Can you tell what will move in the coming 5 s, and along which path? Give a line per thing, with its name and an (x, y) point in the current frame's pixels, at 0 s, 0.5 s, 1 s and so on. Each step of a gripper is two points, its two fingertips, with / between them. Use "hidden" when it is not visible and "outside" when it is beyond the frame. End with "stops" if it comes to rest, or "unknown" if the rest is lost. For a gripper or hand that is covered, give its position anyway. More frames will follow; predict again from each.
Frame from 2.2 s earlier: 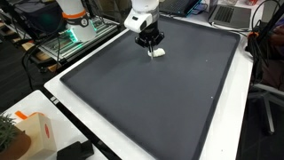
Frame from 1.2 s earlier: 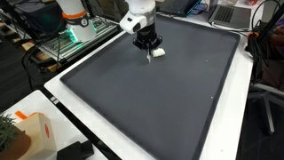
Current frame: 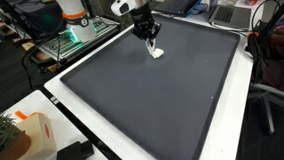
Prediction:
white plastic dough scraper: (150, 46) (155, 41) (157, 43) (162, 42) (167, 35) hidden hidden hidden hidden hidden hidden
gripper: (151, 46)/(152, 46) (156, 39)/(157, 39) (157, 46)/(158, 45) (162, 46)/(163, 46) (169, 37)/(170, 36) (161, 23)/(162, 22) outside outside outside outside outside

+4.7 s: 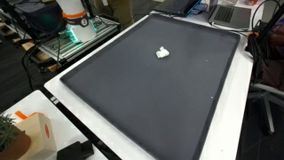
gripper: outside outside (116, 6)/outside (121, 7)/outside (134, 24)/(147, 15) (142, 35)/(153, 25) (150, 34)/(162, 23) (148, 43)/(160, 35) (153, 39)/(164, 31) (155, 38)/(166, 30) (160, 37)/(169, 29)

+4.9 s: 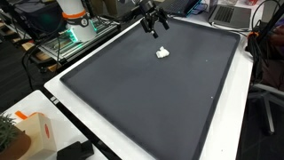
gripper: (158, 37)/(168, 29) (163, 38)/(171, 29) (162, 42)/(171, 33) (167, 35)/(176, 25) (169, 34)/(177, 24) (165, 33)/(174, 22) (168, 28)/(176, 17) (169, 25)/(178, 13) (174, 18)/(183, 6) (182, 19)/(192, 7) (185, 22)/(195, 11)

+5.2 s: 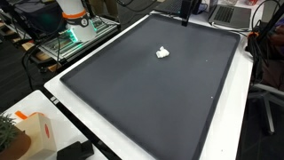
gripper: (184, 26)/(194, 14) (181, 29)/(190, 18) (181, 30)/(190, 18) (184, 36)/(192, 24) (186, 41)/(195, 29) (185, 45)/(193, 34) (184, 52)/(192, 41) (182, 55)/(191, 45) (175, 49)/(185, 40) (173, 48)/(182, 39) (184, 46)/(194, 36)

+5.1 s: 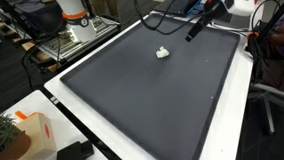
gripper: (187, 40)/(197, 31) (179, 24)/(189, 14) (178, 19)/(189, 9) (178, 20)/(189, 9) (173, 27)/(185, 17) (159, 18)/(172, 10) (139, 8)/(153, 0) (140, 7)/outside outside outside outside

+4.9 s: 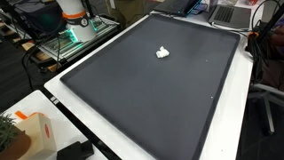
white plastic dough scraper: hidden hidden hidden hidden hidden (158, 13) (165, 30) (166, 40) (164, 44) (164, 45) (165, 46)
gripper: outside outside outside outside (153, 8)/(153, 7) (156, 11)/(157, 11) (164, 30)/(165, 30) (165, 39)/(166, 39) (163, 42)/(164, 42) (163, 45)/(164, 45) (164, 46)/(164, 45)

